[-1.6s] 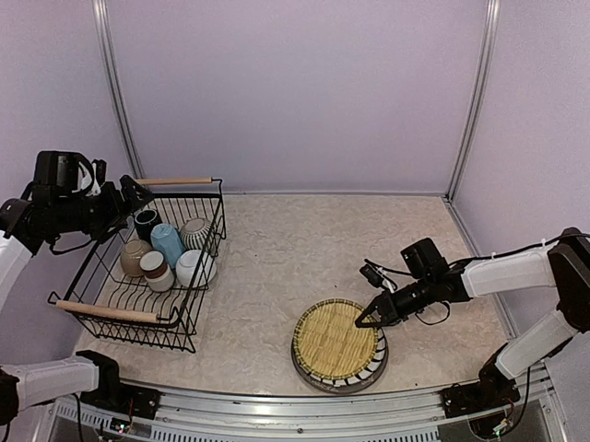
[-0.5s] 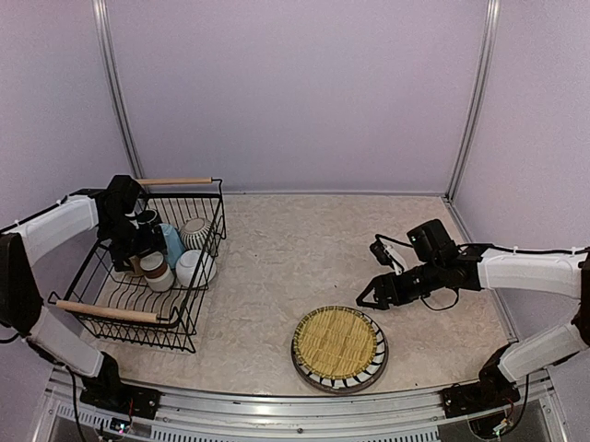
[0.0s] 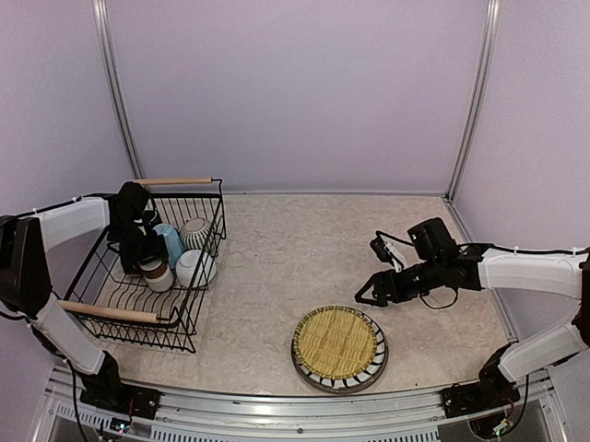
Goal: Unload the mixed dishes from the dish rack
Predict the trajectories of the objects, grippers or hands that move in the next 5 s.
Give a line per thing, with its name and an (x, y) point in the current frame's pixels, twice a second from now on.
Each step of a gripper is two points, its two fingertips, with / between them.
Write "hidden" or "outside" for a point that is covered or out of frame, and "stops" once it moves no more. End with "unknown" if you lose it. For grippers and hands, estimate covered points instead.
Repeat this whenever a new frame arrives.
white and brown cup: (156, 274) (149, 237) (144, 199) (218, 204) (296, 217) (328, 220) (335, 233) (392, 293) (411, 328) (416, 344) (416, 344)
robot's left gripper: (142, 272)/(167, 261) (133, 264)/(155, 254) (128, 201)/(144, 183) (224, 191)/(231, 173) (305, 217)/(314, 201) (319, 221)/(325, 204) (286, 213)/(297, 191) (232, 202)/(258, 187) (186, 197)/(220, 184) (150, 208)/(185, 193) (136, 235)/(169, 220)
robot's right gripper: (356, 299)/(373, 296) (354, 297)/(371, 295) (350, 291)/(366, 289) (336, 257)/(349, 257) (333, 216)/(332, 220) (334, 221)/(334, 221) (337, 236)/(337, 236) (390, 299)/(391, 299) (405, 342)/(406, 341) (399, 354)/(412, 349) (383, 322)/(413, 309)

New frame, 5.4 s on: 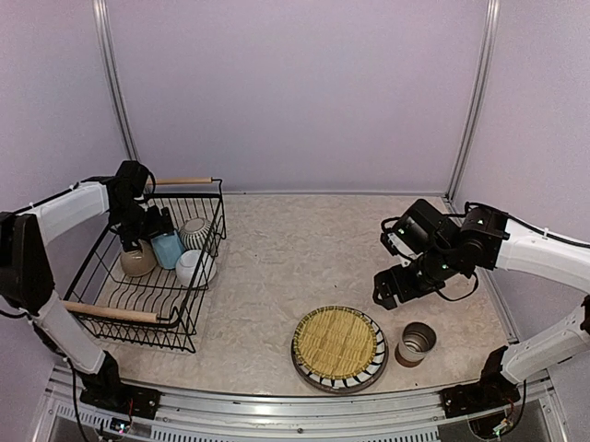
light blue mug: (168, 246) (168, 247) (165, 249) (151, 232) (162, 176) (249, 174) (302, 195) (319, 198) (346, 212) (409, 256) (452, 313)
robot's left gripper: (142, 247)/(172, 233) (154, 246)/(181, 234) (152, 246)/(176, 237) (133, 227)/(158, 215) (145, 178)/(158, 156) (242, 177)/(244, 155) (296, 198)/(296, 177) (310, 202)/(308, 180) (302, 204)/(305, 180) (255, 192)/(270, 173) (245, 201)/(261, 185)
robot's right gripper: (375, 298)/(410, 286) (365, 294)/(401, 283) (363, 293)/(399, 282) (356, 278)/(393, 268) (334, 261)/(369, 253) (304, 200)/(323, 205) (308, 200)/(313, 205) (316, 200)/(317, 201) (336, 205)/(337, 206) (400, 253)/(403, 253) (444, 322)/(447, 322)

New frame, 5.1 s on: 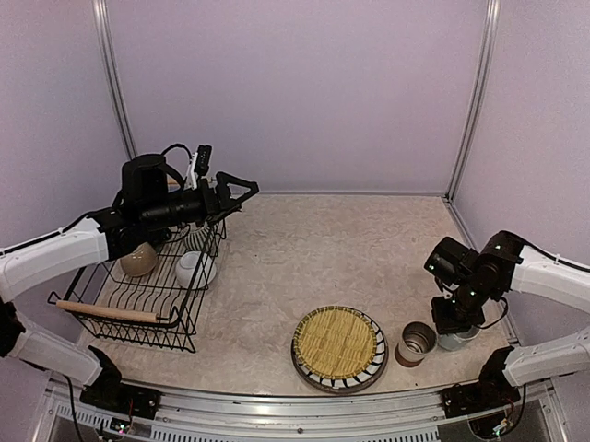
dark green mug: (152, 227) (152, 227) (152, 227) (152, 227) (152, 227) (151, 228) (149, 227) (150, 228) (161, 239) stops
beige bowl: (138, 258) (138, 258) (138, 258) (138, 258) (138, 258) (138, 258) (138, 260) (137, 262) (135, 266) stops
robot's left gripper: (240, 202)/(256, 188) (218, 195)/(233, 180) (188, 202)/(206, 181) (146, 229)/(170, 206) (149, 236)/(167, 222) (155, 238)/(173, 227) (159, 238)/(165, 235) (158, 234)/(161, 233) (168, 250)/(173, 248) (158, 251)/(168, 246) (162, 250)/(165, 249)
robot's right gripper: (441, 330)/(444, 330) (439, 330)/(444, 331) (431, 305)/(455, 307) (428, 270)/(460, 272) (421, 262)/(454, 263) (422, 258)/(454, 261) (420, 257)/(452, 261) (416, 257)/(448, 262) (413, 259)/(444, 263) stops

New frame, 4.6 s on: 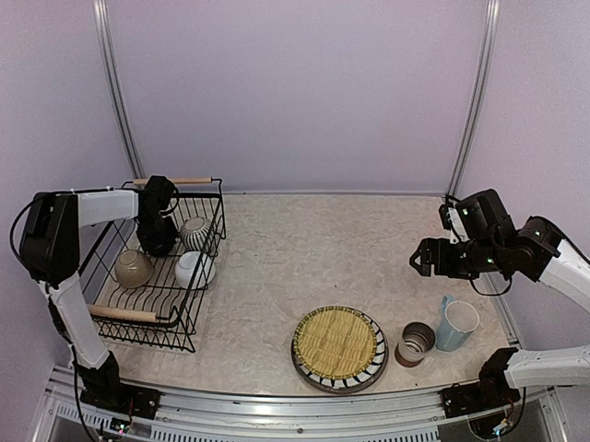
dark green mug: (158, 239) (157, 239) (151, 208) (178, 153) (273, 164) (327, 188) (348, 195) (365, 211) (434, 235) (481, 273) (488, 305)
robot's left gripper: (160, 250)/(168, 246) (161, 249)/(164, 248) (147, 224)/(150, 222) (174, 173)/(176, 171) (283, 199)/(284, 197) (325, 214)/(326, 212) (345, 223)/(346, 221) (336, 229)/(344, 220) (308, 213)/(322, 207) (300, 217)/(317, 214) (264, 202)/(286, 193)
robot's right gripper: (412, 260)/(443, 264) (409, 257)/(440, 261) (396, 245)/(427, 249) (364, 225)/(389, 231) (350, 198)/(360, 205) (350, 189)/(351, 196) (349, 192)/(348, 195) (353, 205)/(354, 206) (419, 226)/(422, 226) (478, 272)/(481, 273) (472, 304)/(474, 306)

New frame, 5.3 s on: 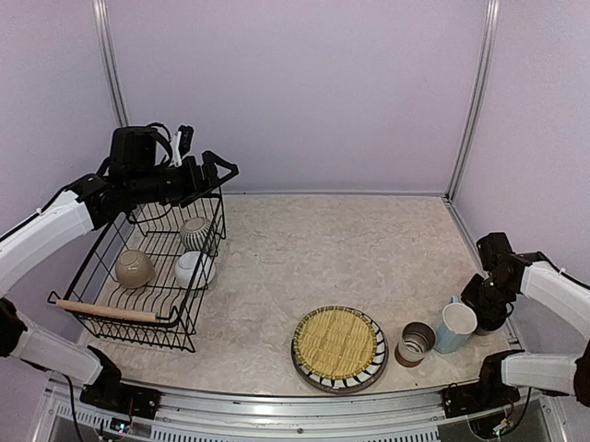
beige bowl: (134, 269) (134, 269) (134, 269) (134, 269) (138, 267) (150, 249) (149, 249) (149, 249) hidden hidden hidden
robot's left gripper: (212, 186)/(237, 171) (157, 208)/(184, 188) (152, 244)/(181, 228) (125, 249)/(156, 234) (121, 266)/(149, 250) (149, 261)/(176, 246) (149, 241)/(171, 222) (173, 259)/(193, 242) (173, 278)/(196, 256) (176, 282)/(195, 255) (182, 279)/(198, 252)
robot's right gripper: (471, 307)/(473, 309) (467, 296)/(483, 308) (467, 270)/(497, 290) (451, 259)/(482, 273) (446, 251)/(475, 264) stops

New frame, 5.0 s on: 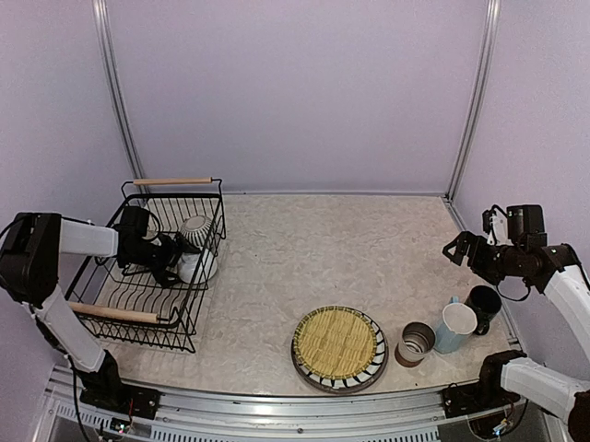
white bowl: (196, 265) (195, 260) (186, 239) (184, 183) (254, 168) (292, 169) (308, 167) (310, 168) (337, 183) (426, 233) (461, 255)
robot's left gripper: (183, 278)/(198, 252) (179, 267)/(189, 250) (165, 263)/(176, 247) (155, 193)/(161, 175) (247, 172)/(246, 157) (290, 178)/(283, 161) (296, 174)/(287, 159) (295, 173)/(285, 157) (257, 184)/(253, 161) (204, 175)/(218, 154) (163, 179)/(184, 157)
robot's right gripper: (445, 249)/(472, 265) (445, 249)/(472, 265) (446, 248)/(473, 264) (426, 234)/(451, 249) (354, 207)/(364, 221) (326, 150)/(319, 161) (322, 152)/(317, 157) (315, 155)/(313, 157) (326, 166)/(326, 166) (399, 225)/(400, 225) (434, 258)/(435, 258)

